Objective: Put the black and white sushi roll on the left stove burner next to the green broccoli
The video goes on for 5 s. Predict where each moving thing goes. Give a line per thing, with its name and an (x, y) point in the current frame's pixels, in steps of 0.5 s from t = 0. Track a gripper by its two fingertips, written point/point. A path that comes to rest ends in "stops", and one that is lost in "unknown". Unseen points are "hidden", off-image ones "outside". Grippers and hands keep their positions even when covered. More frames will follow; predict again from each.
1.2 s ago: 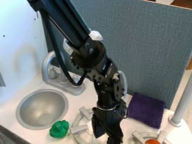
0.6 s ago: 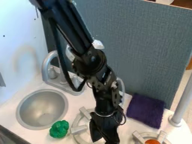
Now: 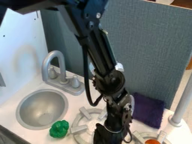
black and white sushi roll: hidden hidden hidden hidden hidden (90, 122) (94, 123) (95, 123) (96, 122) stops
black robot gripper: outside outside (96, 143)/(104, 143) (91, 119)/(98, 122) (83, 113)/(89, 117) (84, 125)/(90, 130) (88, 129)/(94, 133) (92, 130)/(101, 137) (97, 131)/(108, 141) (100, 132)/(113, 143) outside

